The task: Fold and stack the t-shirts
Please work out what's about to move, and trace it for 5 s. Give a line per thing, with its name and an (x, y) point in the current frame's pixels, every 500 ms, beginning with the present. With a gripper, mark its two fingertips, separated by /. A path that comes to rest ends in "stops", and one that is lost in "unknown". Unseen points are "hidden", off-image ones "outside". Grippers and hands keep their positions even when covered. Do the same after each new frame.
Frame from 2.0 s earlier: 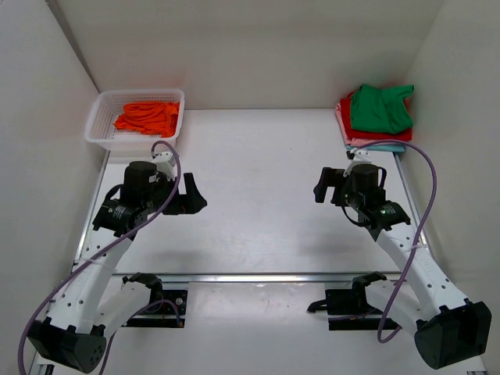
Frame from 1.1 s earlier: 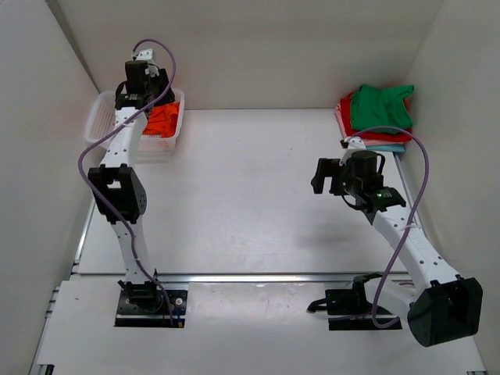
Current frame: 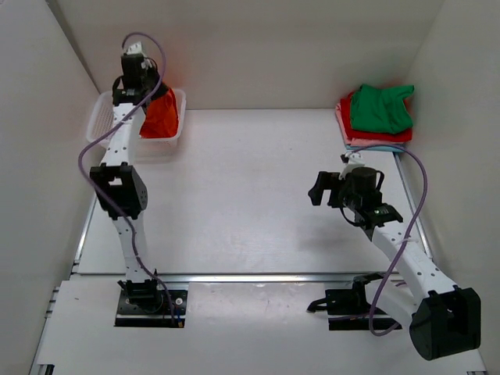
orange t-shirt: (156, 114) (249, 110) (207, 206) (204, 208) (203, 206) (209, 177) (239, 163) (222, 218) (216, 236) (221, 214) (244, 115)
robot's left gripper: (167, 87)/(167, 87) (207, 50)/(207, 50) (206, 182)/(211, 179) (182, 185)/(196, 181) (173, 217)/(182, 214) (174, 165)/(174, 165) (167, 109)/(167, 109) (182, 151)/(182, 151) (177, 166)/(177, 166) (175, 164)/(175, 164) (142, 101)/(142, 101)
robot's right gripper: (309, 192)/(336, 192) (316, 204)/(330, 206) (314, 203)/(323, 203) (255, 220)/(265, 217) (223, 215)/(240, 208) (246, 176)/(248, 175) (308, 113)/(310, 112) (285, 126)/(291, 123) (269, 240)/(283, 231) (279, 219)/(281, 218) (383, 100)/(386, 99)

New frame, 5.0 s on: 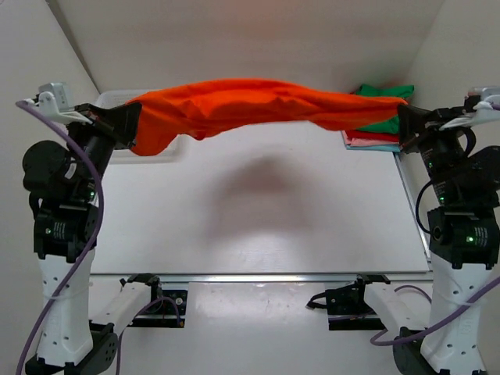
orange t-shirt: (246, 108) (242, 199) (247, 203) (245, 202) (244, 202) (242, 202) (247, 198) (247, 198) (247, 197) (247, 192) (251, 177)
robot's left gripper: (137, 100)/(137, 100) (116, 78)/(116, 78) (184, 148)/(194, 145) (215, 216)/(221, 215) (224, 249)/(233, 249) (226, 255)/(226, 255) (216, 254)/(216, 254) (224, 257)/(233, 258) (229, 260)/(237, 261) (217, 254)/(217, 254) (203, 240)/(203, 240)
robot's right gripper: (396, 102)/(399, 102) (391, 107)/(394, 107) (338, 185)/(345, 187) (266, 219)/(273, 213) (257, 252)/(266, 243) (262, 189)/(264, 188) (310, 163)/(328, 160) (302, 179)/(322, 174) (297, 192)/(315, 188) (303, 184)/(304, 184) (330, 111)/(337, 111)

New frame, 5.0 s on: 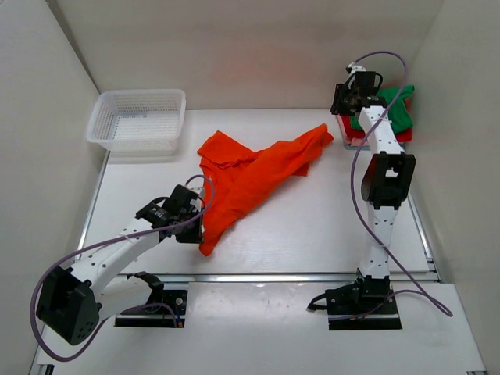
orange t-shirt: (252, 177) (250, 178) (250, 180) (251, 183) (252, 182) (250, 180) (251, 180) (251, 180) (252, 181) (257, 187) (259, 195)
robot's right gripper: (331, 111)/(339, 112) (307, 189)/(314, 189) (304, 164)/(305, 164) (313, 166)/(314, 166) (320, 144)/(328, 145) (313, 178)/(322, 180) (323, 178)/(333, 181) (321, 176)/(324, 177) (324, 171)/(326, 171) (340, 151)/(341, 151) (328, 208)/(330, 210)

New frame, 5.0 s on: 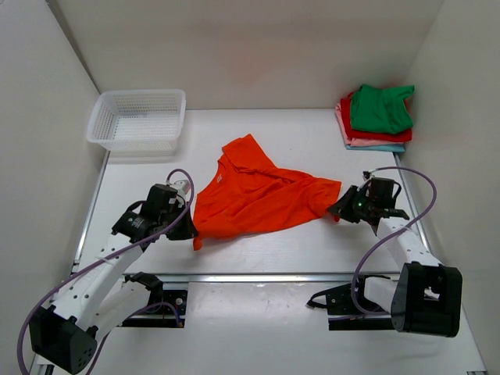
orange t-shirt: (259, 195) (259, 195) (259, 195) (259, 195) (255, 181) (243, 131) (249, 135) (264, 86) (262, 123) (265, 193) (267, 200)
robot's left gripper: (197, 233)/(197, 233) (197, 233)/(197, 233) (197, 233)/(197, 233) (197, 234)/(197, 234) (192, 198)/(192, 198) (145, 56)/(145, 56) (170, 38)/(170, 38) (164, 31)/(164, 31) (199, 154)/(199, 154) (195, 221)/(195, 221) (197, 199)/(197, 199)
robot's right gripper: (328, 208)/(330, 210) (326, 204)/(328, 206) (323, 200)/(328, 203) (323, 204)/(330, 208) (330, 180)/(332, 181) (378, 92)/(381, 92) (364, 77)/(365, 78) (367, 57)/(369, 58) (334, 161)/(336, 161) (337, 229)/(339, 230) (342, 233)/(344, 234)

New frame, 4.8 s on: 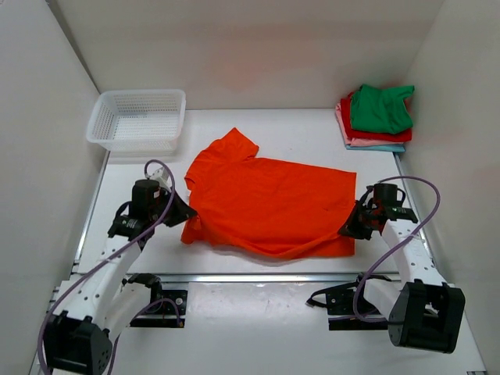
orange t-shirt: (266, 201) (267, 199) (268, 198) (267, 198) (267, 198) (267, 198) (267, 198) (270, 188) stops
robot's left gripper: (195, 212)/(195, 212) (201, 193)/(201, 193) (203, 186)/(203, 186) (198, 160)/(203, 158) (213, 184)/(215, 183) (204, 178)/(205, 177) (203, 196)/(204, 196) (193, 199)/(194, 199) (187, 227)/(191, 226) (193, 235)/(198, 232) (198, 226)/(198, 226)
robot's right gripper: (339, 232)/(341, 233) (345, 234)/(347, 236) (347, 232)/(349, 233) (348, 216)/(355, 222) (329, 194)/(336, 198) (332, 164)/(338, 167) (328, 203)/(335, 205) (337, 171)/(344, 173) (302, 189)/(309, 189) (317, 198)/(325, 200) (325, 211)/(333, 214)

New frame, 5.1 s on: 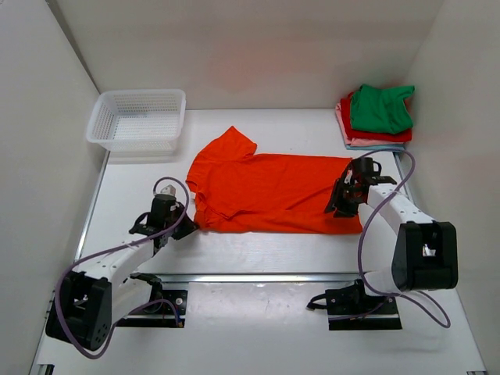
robot's left gripper: (197, 226)/(197, 226) (186, 205)/(186, 205) (182, 215)/(185, 215) (199, 243)/(201, 241) (199, 230)/(201, 229) (203, 229)/(206, 226) (209, 223)/(215, 217) (208, 216)/(208, 216) (191, 216)/(191, 216) (183, 229)/(183, 229) (178, 222)/(178, 222)
robot's right gripper: (325, 212)/(334, 215) (334, 220)/(342, 224) (345, 218)/(354, 222) stops

